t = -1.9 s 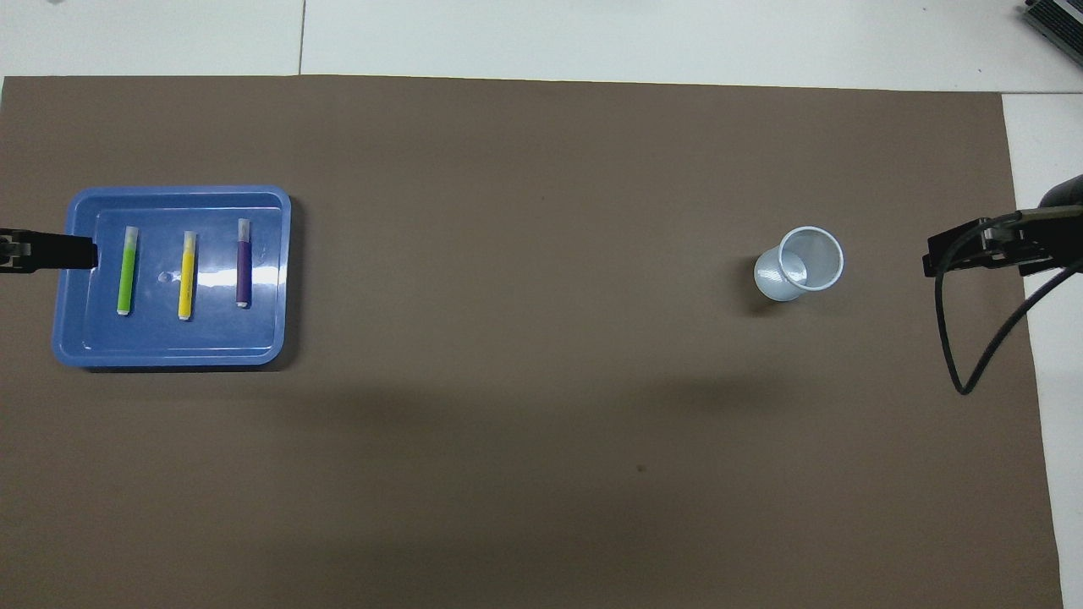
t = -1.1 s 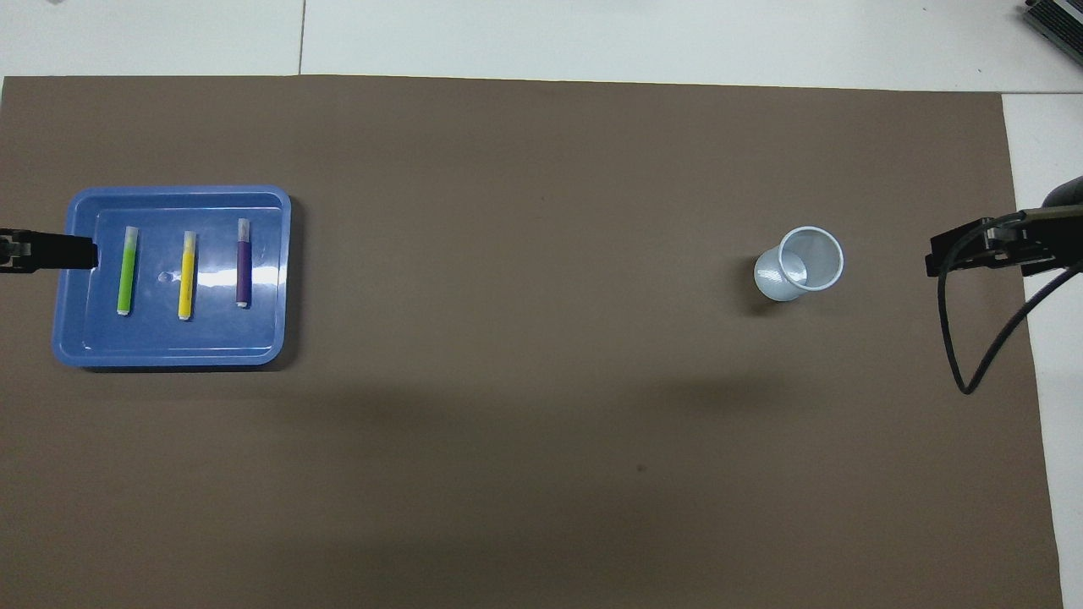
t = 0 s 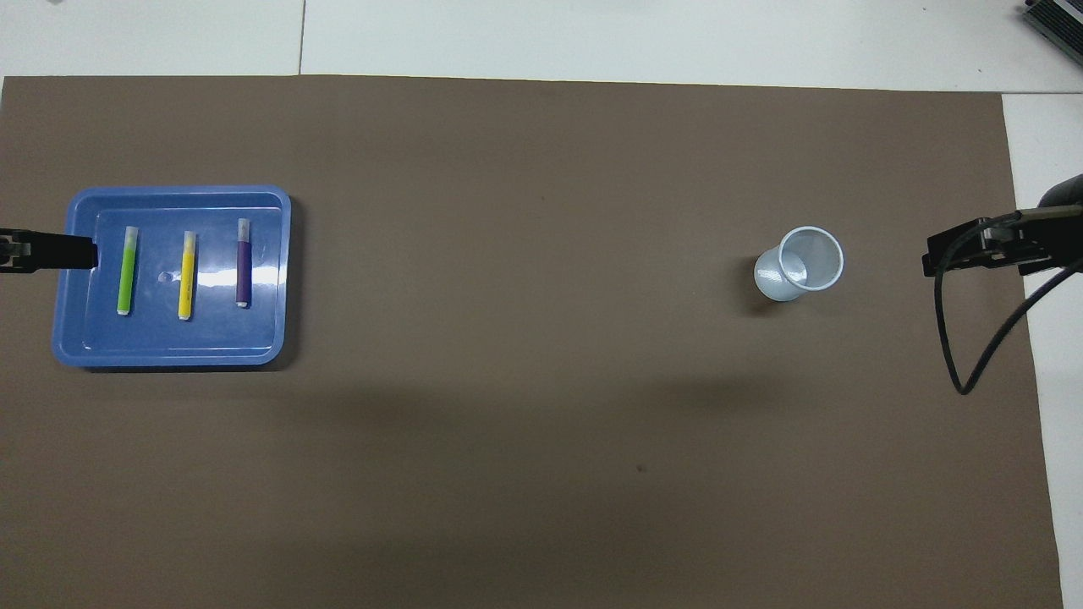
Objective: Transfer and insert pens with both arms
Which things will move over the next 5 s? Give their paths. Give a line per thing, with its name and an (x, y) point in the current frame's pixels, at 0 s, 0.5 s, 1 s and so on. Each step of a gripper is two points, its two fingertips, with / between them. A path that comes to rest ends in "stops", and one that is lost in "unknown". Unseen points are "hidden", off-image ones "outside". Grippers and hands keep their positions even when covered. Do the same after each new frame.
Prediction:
robot's left gripper: (84, 253)/outside (84, 253)/outside (84, 253)/outside (84, 253)/outside (84, 255)/outside (95, 285)/(1, 287) (116, 302)/(38, 311) (129, 282)/(58, 292) (111, 246)/(47, 253) (132, 233)/(74, 235) (134, 236)/(80, 233)
robot's right gripper: (1020, 264)/(930, 266) (1023, 265)/(933, 266) (1030, 266)/(939, 267) (1030, 267)/(938, 268) (1025, 267)/(934, 269) (1025, 267)/(933, 269) (1024, 268)/(933, 269) (1024, 268)/(933, 270) (1022, 270)/(931, 272) (961, 276)/(879, 277) (806, 275)/(729, 261)

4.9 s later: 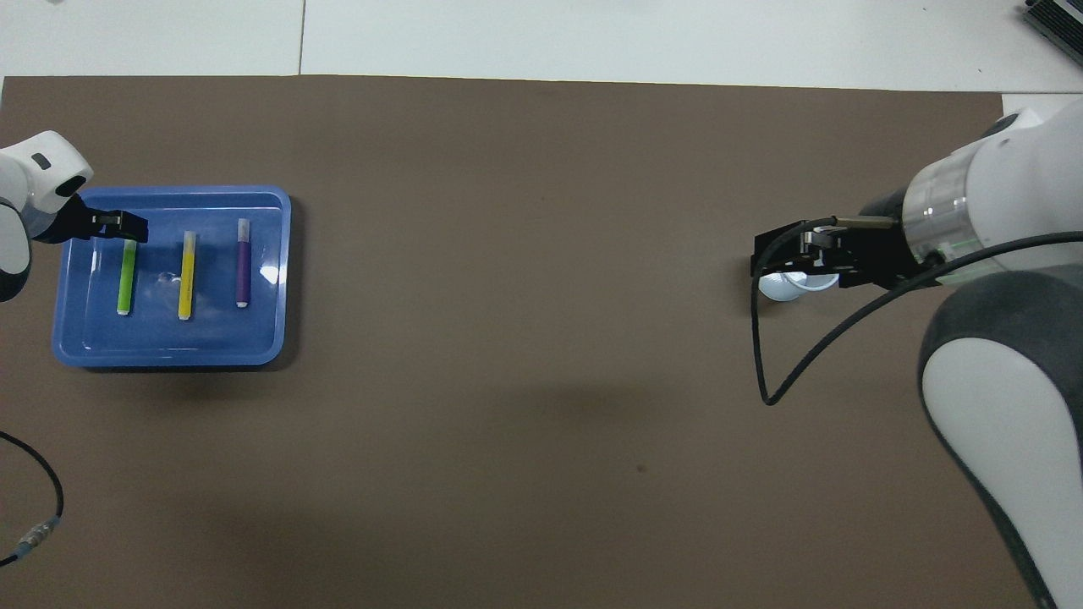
green pen: (127, 271) (127, 271) (127, 271) (126, 271) (114, 271) (101, 272) (150, 277) (221, 280) (317, 280) (377, 295) (402, 286)
robot's left gripper: (138, 235)/(84, 232) (137, 247)/(85, 244) (144, 251)/(95, 250) (135, 257)/(116, 257) (129, 260)/(119, 260) (98, 254)/(88, 255) (149, 267)/(139, 273) (223, 271)/(215, 280) (322, 272)/(315, 283) (387, 290)/(382, 302) (414, 276)/(410, 288)
robot's right gripper: (830, 277)/(749, 266) (766, 271)/(695, 245) (695, 268)/(626, 242) (639, 250)/(577, 216) (604, 243)/(544, 207) (609, 239)/(548, 207) (606, 240)/(545, 209) (578, 256)/(517, 222) (535, 276)/(476, 232) (507, 293)/(453, 248) (486, 309)/(435, 271)

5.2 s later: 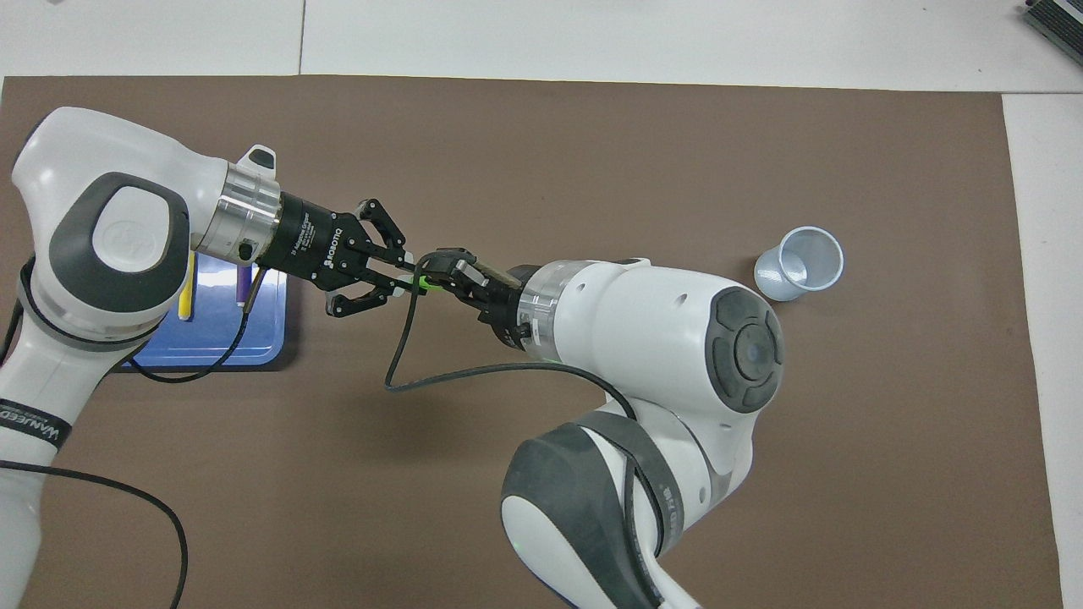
green pen: (411, 283) (413, 281) (415, 279) (416, 281) (416, 281) (477, 279) (582, 282) (719, 264) (837, 246) (879, 244) (865, 244)
robot's left gripper: (425, 275)/(421, 287) (428, 274)/(425, 287) (428, 274)/(424, 287) (429, 275)/(425, 288) (430, 276)/(427, 289) (428, 254)/(414, 302) (403, 254)/(374, 321) (365, 282)/(322, 336) (330, 290)/(276, 329) (281, 281)/(230, 313) (231, 268)/(177, 290)
robot's right gripper: (482, 311)/(433, 276) (481, 308)/(436, 279) (475, 301)/(444, 282) (468, 293)/(449, 282) (463, 290)/(451, 283) (492, 281)/(479, 275) (596, 285)/(582, 285) (730, 257)/(717, 262) (870, 233)/(858, 241) (904, 232)/(892, 240) (889, 227)/(879, 236)

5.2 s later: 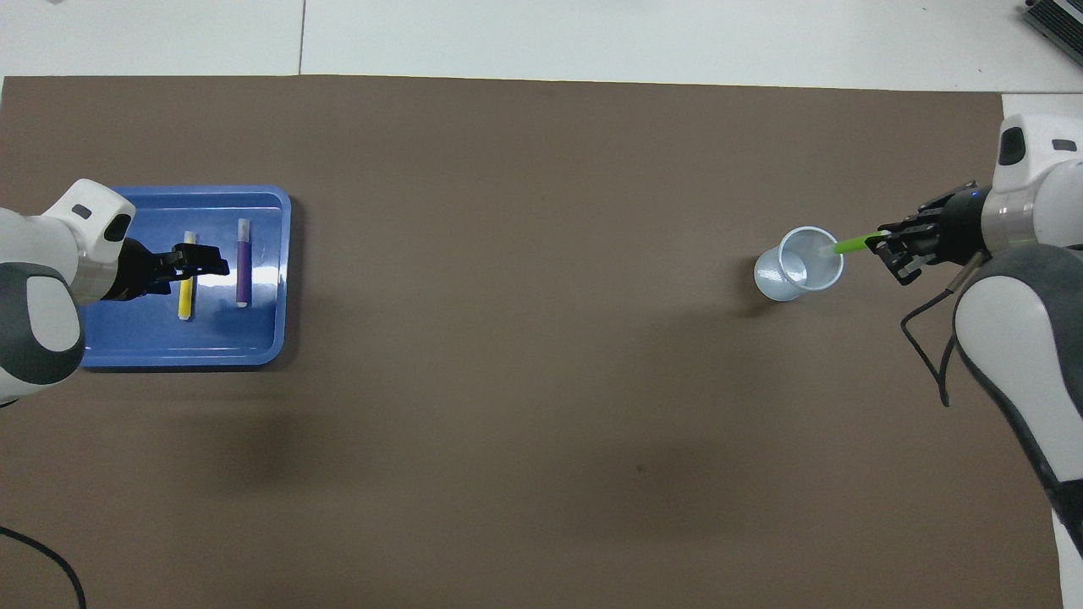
green pen: (860, 244) (832, 256) (814, 261) (806, 251) stops
yellow pen: (186, 276) (186, 276) (186, 276) (186, 276) (182, 276) (177, 279) (173, 284) (190, 290) (216, 296) (248, 292) (286, 289)
robot's left gripper: (221, 266)/(167, 285) (202, 265)/(146, 276) (194, 268)/(154, 269) (190, 263)/(156, 264) (191, 266)/(167, 266) (184, 266)/(174, 266) (178, 275)/(168, 276) (189, 281)/(179, 283) (219, 289)/(211, 295) (252, 287)/(245, 296) (301, 284)/(296, 295)
robot's right gripper: (880, 235)/(871, 244) (844, 249)/(836, 259) (850, 238)/(820, 276) (863, 241)/(823, 296) (864, 282)/(819, 333) (818, 323)/(754, 361) (778, 351)/(705, 360) (749, 362)/(676, 346) (669, 360)/(601, 315) (602, 348)/(541, 296) (552, 321)/(494, 273)

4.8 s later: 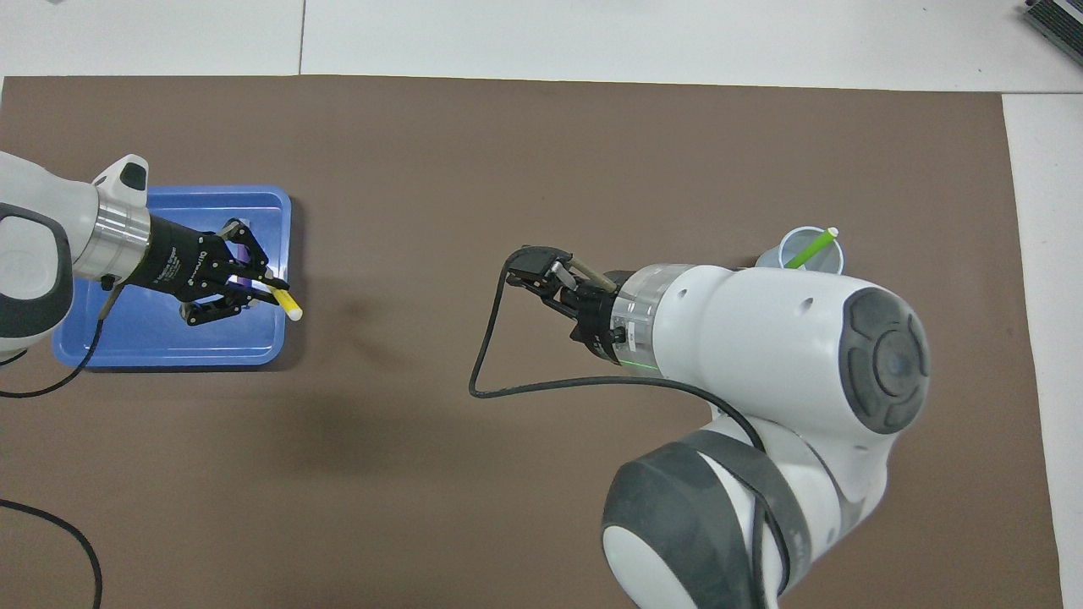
yellow pen: (272, 288) (313, 293) (333, 291) (367, 292) (391, 297) (396, 293) (397, 294) (399, 294) (399, 294) (428, 294) (488, 294)
robot's left gripper: (282, 285)/(277, 296) (327, 287)/(322, 298) (346, 288)/(341, 300) (386, 288)/(382, 300) (424, 292)/(420, 304) (432, 283)/(429, 296) (436, 288)/(433, 301) (433, 287)/(430, 300) (433, 287)/(430, 300) (433, 282)/(428, 303) (406, 260)/(379, 327)
robot's right gripper: (573, 328)/(515, 277) (519, 320)/(462, 276) (499, 318)/(442, 276) (456, 322)/(402, 284) (446, 312)/(402, 281) (437, 306)/(410, 287) (448, 308)/(418, 290) (455, 304)/(424, 289) (445, 300)/(433, 294) (446, 299)/(434, 293) (476, 298)/(463, 294)

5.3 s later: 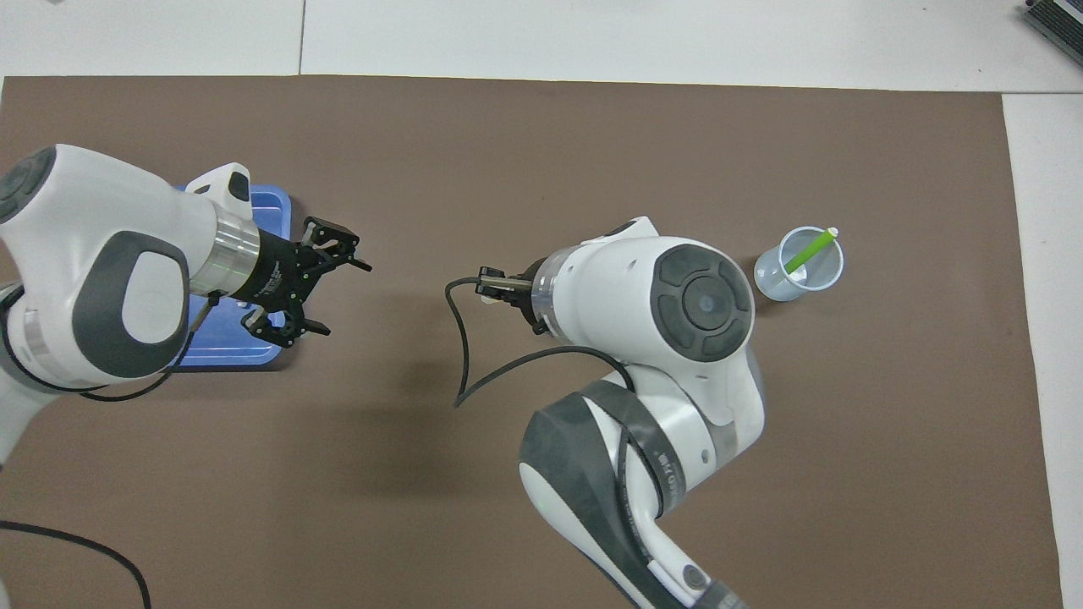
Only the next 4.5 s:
yellow pen: (520, 294) (648, 281) (768, 256) (831, 249) (855, 254) (850, 259) (844, 263) (820, 270) (797, 271) (795, 266)
robot's left gripper: (357, 266)/(320, 324) (266, 259)/(218, 300) (212, 256)/(159, 281) (217, 267)/(173, 279) (216, 257)/(176, 263) (227, 244)/(187, 249) (240, 245)/(203, 249) (246, 245)/(212, 248) (249, 242)/(217, 245) (249, 246)/(224, 248)
robot's right gripper: (521, 294)/(508, 291) (642, 283)/(629, 283) (788, 250)/(775, 253) (835, 247)/(823, 249) (872, 246)/(861, 252) (856, 256)/(846, 263) (850, 260)/(841, 268) (864, 252)/(832, 278) (877, 244)/(829, 284) (878, 229)/(824, 264)

